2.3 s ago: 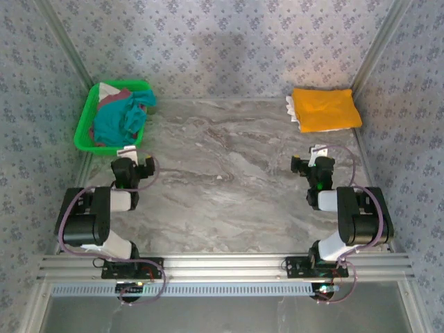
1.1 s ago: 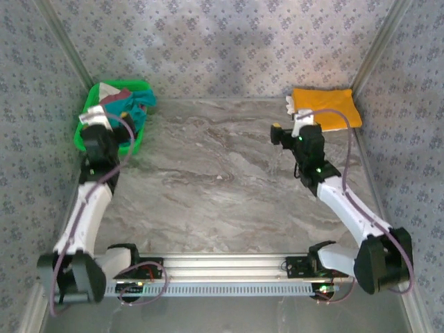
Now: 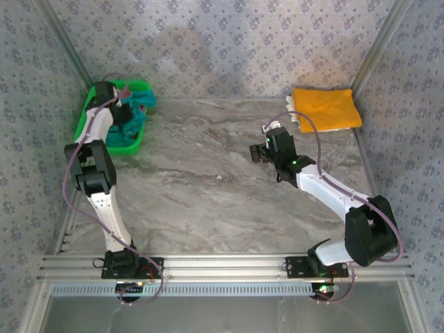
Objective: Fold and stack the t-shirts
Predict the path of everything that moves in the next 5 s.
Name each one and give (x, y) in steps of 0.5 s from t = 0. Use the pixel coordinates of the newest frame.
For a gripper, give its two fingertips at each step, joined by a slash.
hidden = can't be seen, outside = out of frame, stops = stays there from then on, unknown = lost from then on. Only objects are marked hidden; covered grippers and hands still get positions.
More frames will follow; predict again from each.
teal t-shirt: (123, 119) (145, 100) (168, 102) (192, 137) (216, 171) (216, 171) (210, 164) (237, 156) (265, 149) (260, 141) (222, 154)
robot's left gripper: (126, 117)/(126, 117) (120, 81)/(120, 81) (165, 53)/(165, 53) (174, 123)/(187, 120) (198, 154)/(214, 154) (196, 165)/(198, 165) (173, 140)/(173, 140) (163, 108)/(163, 108) (214, 85)/(214, 85) (205, 96)/(205, 96) (143, 116)/(157, 109)
robot's right gripper: (256, 147)/(281, 141) (255, 146)/(280, 140) (262, 140)/(288, 137) (278, 141)/(305, 144) (249, 152)/(271, 152) (256, 155)/(267, 157) (264, 146)/(264, 146) (289, 119)/(289, 119) (335, 109)/(335, 109) (347, 96)/(348, 96) (240, 56)/(263, 57)

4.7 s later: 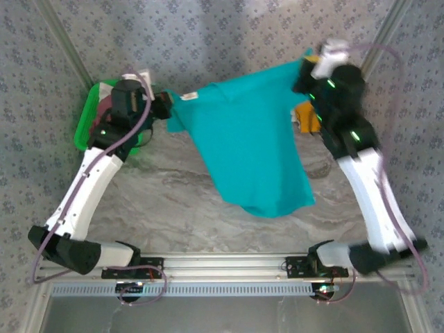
teal t-shirt: (250, 137) (203, 165) (203, 165) (204, 163) (209, 155) (212, 148) (212, 148) (212, 148) (210, 145) (209, 142) (208, 142)
robot's left gripper: (168, 96)/(168, 96) (145, 136)/(158, 130) (184, 154)/(192, 153) (167, 154)/(176, 151) (133, 175)/(142, 169) (150, 177)/(160, 172) (159, 174)/(162, 173) (153, 162)/(153, 162) (152, 158)/(152, 158) (147, 155)/(147, 155) (149, 156)/(149, 156)
robot's right gripper: (307, 60)/(308, 60) (235, 91)/(257, 91) (257, 160)/(259, 160) (264, 190)/(264, 190) (274, 165)/(274, 165) (275, 138)/(276, 138) (259, 170)/(267, 173) (252, 173)/(263, 177) (255, 168)/(256, 168) (263, 141)/(263, 141) (259, 141)/(267, 144)

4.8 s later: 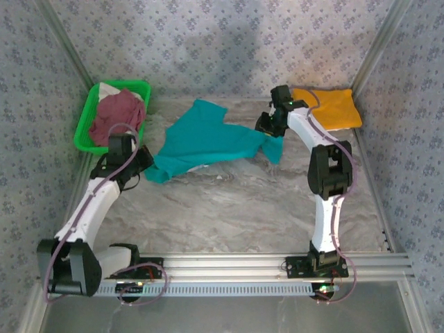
teal t-shirt: (208, 142) (208, 142) (208, 143) (208, 143) (216, 157) (222, 163) (223, 164) (220, 161) (216, 150) stops
robot's left gripper: (148, 156)/(148, 156) (149, 156)/(149, 156) (150, 158)/(150, 158) (148, 157)/(148, 157) (146, 172)/(146, 172) (148, 176)/(148, 176) (151, 177)/(151, 177) (154, 175)/(154, 175) (155, 180)/(155, 180) (163, 178)/(163, 178) (161, 176)/(161, 176)
robot's right gripper: (258, 130)/(266, 133) (258, 161)/(266, 164) (249, 157)/(255, 158) (254, 150)/(254, 150) (268, 174)/(268, 174) (267, 167)/(274, 170) (255, 149)/(257, 149) (242, 147)/(242, 147) (227, 124)/(229, 124) (258, 134)/(263, 136) (272, 180)/(281, 184)

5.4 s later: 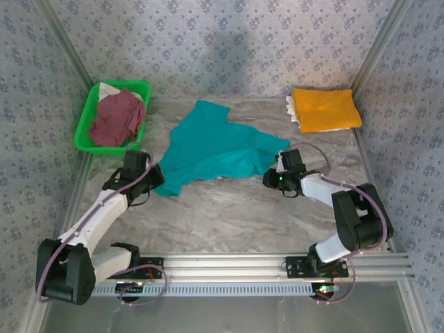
teal t-shirt: (215, 148) (215, 148) (213, 155) (211, 169) (209, 180) (208, 180) (207, 180) (207, 180) (210, 177) (216, 170) (216, 169)
robot's left gripper: (160, 176)/(160, 176) (154, 171)/(154, 171) (146, 170)/(146, 170) (135, 187)/(144, 181) (169, 146)/(176, 145) (197, 132)/(198, 132) (181, 134)/(181, 134) (178, 137)/(178, 137) (177, 138)/(183, 135) (175, 141)/(183, 138) (178, 153)/(183, 151)
robot's right gripper: (265, 180)/(268, 181) (271, 168)/(271, 168) (281, 172)/(281, 172) (284, 195)/(290, 199) (283, 164)/(283, 164) (278, 160)/(279, 160) (284, 167)/(288, 168) (276, 158)/(281, 159) (273, 154)/(277, 156) (278, 134)/(283, 136) (273, 149)/(279, 151)

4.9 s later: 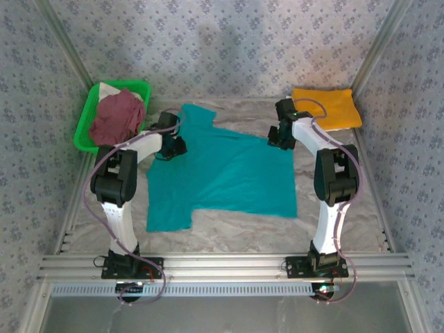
teal t-shirt: (216, 170) (216, 164) (215, 155) (215, 155) (215, 155) (215, 155) (213, 156) (213, 157) (213, 157) (215, 161) (217, 161)
robot's left gripper: (178, 152)/(183, 150) (179, 149)/(184, 147) (172, 135)/(180, 130) (147, 191)/(158, 185) (147, 212)/(157, 205) (149, 217)/(151, 216) (152, 206)/(152, 206) (152, 204)/(152, 204) (151, 205)/(151, 205) (143, 196)/(143, 196) (143, 195)/(143, 195)
robot's right gripper: (273, 144)/(278, 146) (271, 145)/(276, 146) (271, 130)/(280, 133) (280, 169)/(294, 172) (282, 175)/(295, 180) (282, 178)/(296, 183) (283, 186)/(295, 192) (284, 191)/(293, 196) (285, 198)/(285, 199) (293, 196)/(293, 196) (295, 200)/(295, 200)

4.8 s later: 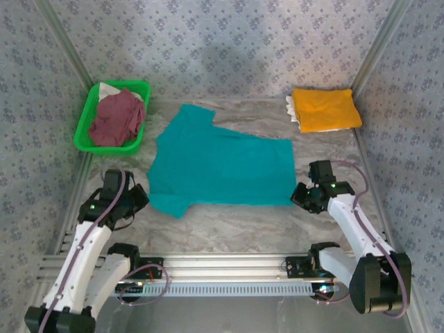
teal t-shirt: (216, 164) (217, 157) (219, 155) (219, 153) (219, 153) (219, 153) (219, 153) (219, 153) (217, 155) (219, 158) (220, 162)
robot's left gripper: (143, 198)/(143, 198) (147, 175)/(147, 175) (154, 157)/(154, 157) (165, 128)/(171, 126) (170, 147)/(181, 145) (181, 152)/(191, 150) (176, 154)/(185, 151) (163, 161)/(171, 158) (157, 172)/(163, 170) (152, 187)/(159, 183) (179, 156)/(188, 152)
robot's right gripper: (295, 200)/(296, 201) (295, 191)/(296, 191) (296, 185)/(296, 185) (295, 169)/(300, 174) (292, 162)/(300, 167) (287, 169)/(293, 172) (291, 160)/(296, 163) (276, 159)/(279, 160) (271, 177)/(271, 177) (273, 193)/(275, 194) (264, 172)/(267, 173)

